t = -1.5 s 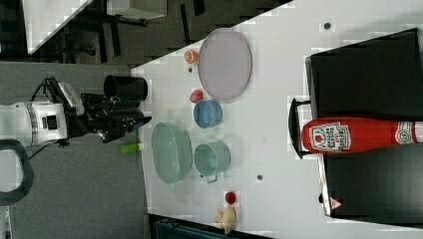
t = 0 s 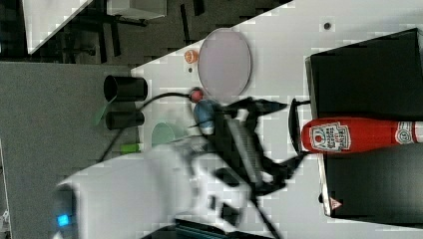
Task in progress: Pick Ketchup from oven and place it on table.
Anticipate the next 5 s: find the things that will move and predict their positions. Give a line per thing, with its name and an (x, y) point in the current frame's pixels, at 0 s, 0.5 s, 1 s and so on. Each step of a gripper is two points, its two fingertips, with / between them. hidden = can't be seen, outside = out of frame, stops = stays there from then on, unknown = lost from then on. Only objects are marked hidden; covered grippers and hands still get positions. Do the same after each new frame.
red ketchup bottle: (362, 135) (362, 135) (339, 127) (274, 98) (232, 99) (206, 117) (246, 125) (253, 126) (260, 126) (266, 126) (266, 126)
black two-finger gripper: (288, 105)/(308, 153) (317, 118)/(322, 153) (300, 113)/(306, 145) (248, 90)/(256, 123) (215, 96)/(223, 124) (195, 117)/(203, 137) (229, 125)/(239, 142) (196, 116)/(209, 138) (163, 107)/(178, 133) (131, 99)/(148, 129) (132, 106)/(149, 137)

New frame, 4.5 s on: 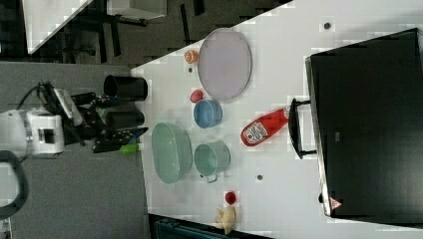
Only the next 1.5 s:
black two-finger gripper: (131, 99)/(148, 129) (132, 106)/(149, 137) (134, 112)/(150, 145) (148, 118)/(160, 149)

